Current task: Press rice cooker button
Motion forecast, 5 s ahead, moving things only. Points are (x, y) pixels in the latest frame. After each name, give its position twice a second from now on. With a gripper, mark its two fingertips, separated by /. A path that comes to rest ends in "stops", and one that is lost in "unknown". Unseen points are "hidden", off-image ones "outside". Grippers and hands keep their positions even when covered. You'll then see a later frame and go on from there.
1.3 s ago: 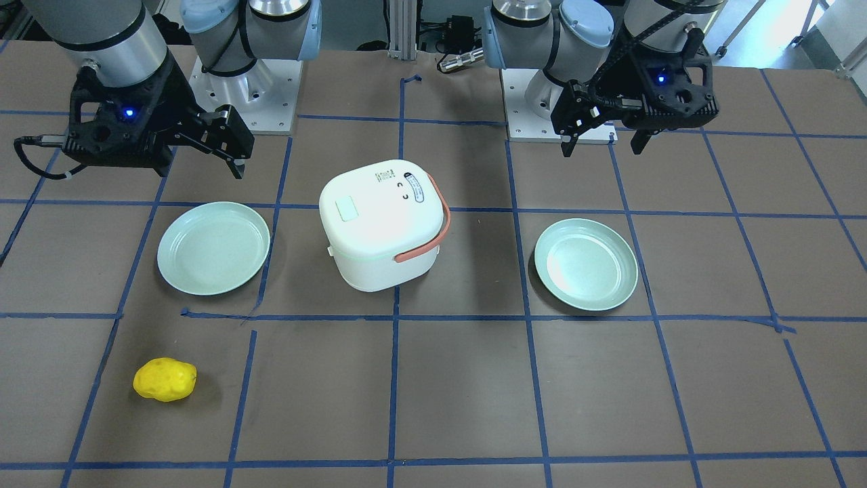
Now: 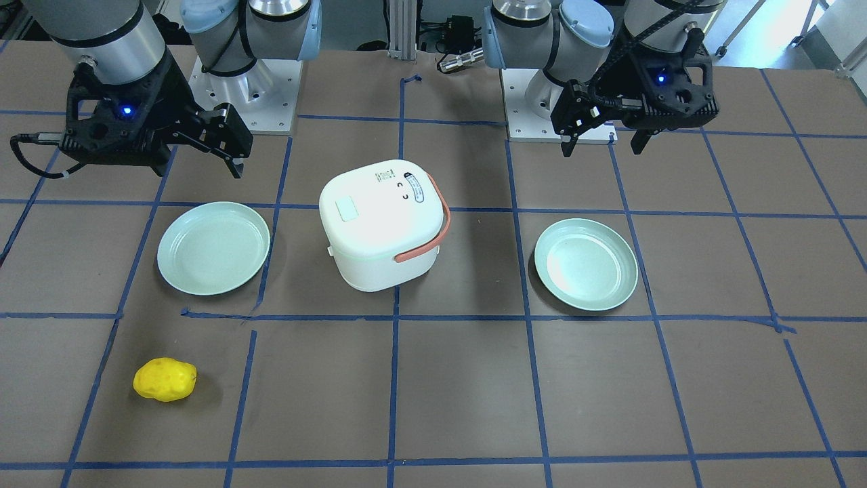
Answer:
robot's right gripper: (235, 174)/(165, 171) (236, 173)/(167, 170) (226, 173)/(156, 168) (224, 173)/(158, 168) (216, 175)/(202, 174) (244, 176)/(244, 176) (305, 191)/(305, 191) (327, 203)/(327, 203) (336, 209)/(336, 209) (341, 211)/(341, 211) (343, 212)/(343, 212)

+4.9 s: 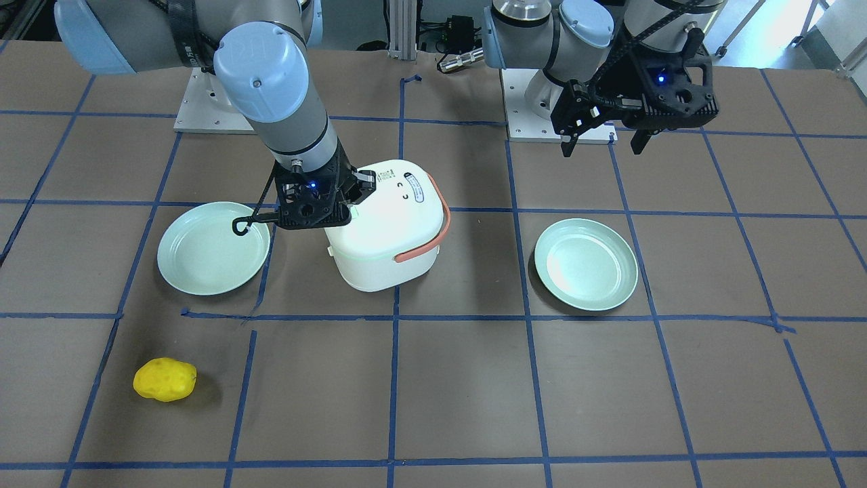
robot's right gripper: (343, 212)/(343, 212) (343, 215)/(343, 215) (343, 215)/(343, 215) (343, 217)/(343, 217) (343, 215)/(343, 215) (343, 200)/(326, 200) (324, 186)/(258, 182) (251, 195)/(182, 185) (220, 196)/(148, 184) stops

